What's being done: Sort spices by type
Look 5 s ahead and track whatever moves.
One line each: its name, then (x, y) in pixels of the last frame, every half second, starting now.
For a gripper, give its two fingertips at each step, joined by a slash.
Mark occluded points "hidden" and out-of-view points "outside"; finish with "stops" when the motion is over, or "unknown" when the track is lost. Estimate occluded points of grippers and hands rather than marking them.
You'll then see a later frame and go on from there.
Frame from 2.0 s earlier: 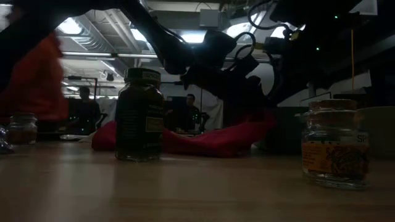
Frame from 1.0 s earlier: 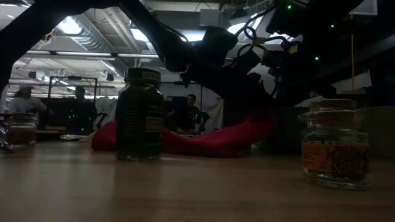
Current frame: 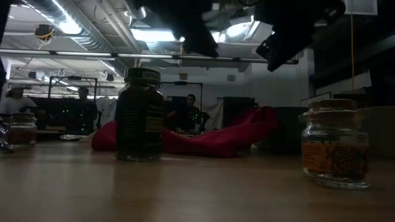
small glass jar with orange label: (335, 144) (335, 144) (335, 144) (335, 144) (335, 144) (332, 144) (321, 142) (310, 128) (299, 107) (292, 94) hidden
robot's left gripper: (215, 56)/(215, 48) (174, 60)/(172, 50) (173, 63)/(172, 50) (176, 52)/(174, 35) (175, 52)/(174, 37) (175, 53)/(173, 38) (175, 53)/(174, 38) (175, 52)/(174, 37) (176, 54)/(175, 40) stops
robot's right gripper: (272, 70)/(271, 71) (297, 1)/(271, 34) outside/(303, 34) outside/(322, 98) (370, 93)/(286, 95) (385, 134)/(292, 130) (342, 152)/(291, 146) (319, 89)/(289, 89) (295, 68)/(283, 68) (287, 112)/(284, 111) (295, 125)/(292, 123)

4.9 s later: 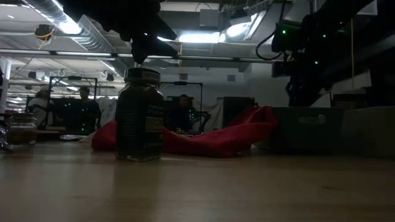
robot's left gripper: (176, 54)/(175, 40) (176, 54)/(175, 40) (176, 54)/(176, 40) (176, 54)/(176, 39) (158, 69)/(155, 55) (134, 65)/(122, 48) (132, 75)/(129, 56) (119, 81)/(113, 64) (124, 84)/(120, 69) (120, 92)/(110, 81) (119, 93)/(107, 83)
robot's right gripper: (294, 123)/(291, 121) (298, 133)/(294, 131) (301, 132)/(296, 129) (287, 87)/(283, 93) (257, 44)/(249, 58) (272, 22)/(255, 41) (276, 18)/(257, 37) stops

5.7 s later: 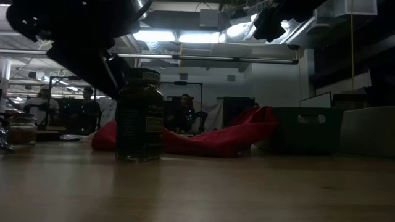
tall dark green spice bottle: (140, 116) (149, 116) (170, 116) (185, 116) (192, 116) (193, 115) hidden hidden hidden hidden hidden
robot's left gripper: (130, 106)/(116, 99) (143, 120)/(129, 117) (162, 116)/(152, 111) (176, 126)/(168, 122) (183, 119)/(177, 115) (183, 119)/(177, 115) (183, 120)/(176, 116) (183, 119)/(177, 114) stops
robot's right gripper: (276, 19)/(257, 38) (260, 30)/(246, 50) (220, 44)/(207, 60) (201, 51)/(188, 68) (197, 72)/(184, 85) (191, 81)/(182, 90) (233, 42)/(216, 59) outside/(311, 16) outside outside outside

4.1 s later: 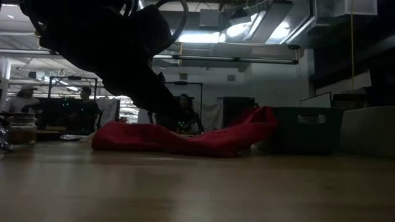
robot's left gripper: (183, 119)/(178, 113) (183, 119)/(178, 113) (183, 119)/(178, 112) (183, 119)/(178, 112) (184, 118)/(179, 111) (189, 111)/(185, 102) (180, 40)/(177, 10) outside outside outside outside

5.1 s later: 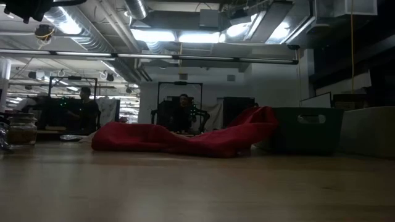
orange-brown spice pouch: hidden hidden hidden hidden hidden hidden hidden hidden (193, 66) (236, 51) (249, 38)
robot's left gripper: outside outside outside outside outside outside outside (24, 79)/(24, 78) (219, 47)/(219, 47) (245, 41)/(245, 41) (256, 25)/(256, 25)
robot's right gripper: outside outside outside outside outside outside outside outside outside (313, 1)/(303, 24) outside/(259, 21)

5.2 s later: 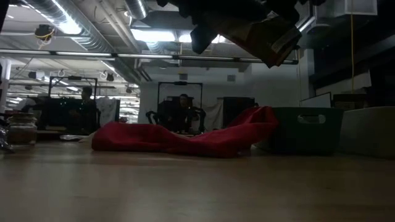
orange-brown spice pouch: (254, 33) (250, 38) (245, 41) (240, 46) (238, 47) (240, 44) (242, 42) (250, 44) (272, 45) (308, 52) (333, 69)
robot's left gripper: (262, 17)/(262, 17) (258, 24)/(258, 24) (253, 26)/(253, 26) (254, 25)/(254, 25) (246, 31)/(246, 30) (251, 25)/(251, 25) (251, 24)/(251, 24) (250, 30)/(252, 17) (245, 44)/(248, 26) (236, 66)/(238, 54) (237, 65)/(240, 52)
robot's right gripper: outside/(247, 25) (253, 1)/(242, 28) (254, 3)/(245, 24) (245, 17)/(241, 27) (246, 10)/(239, 26) (245, 11)/(240, 23) (240, 5)/(239, 7) (243, 13)/(242, 13) (270, 21)/(270, 21) (310, 43)/(310, 43) (347, 44)/(347, 44)

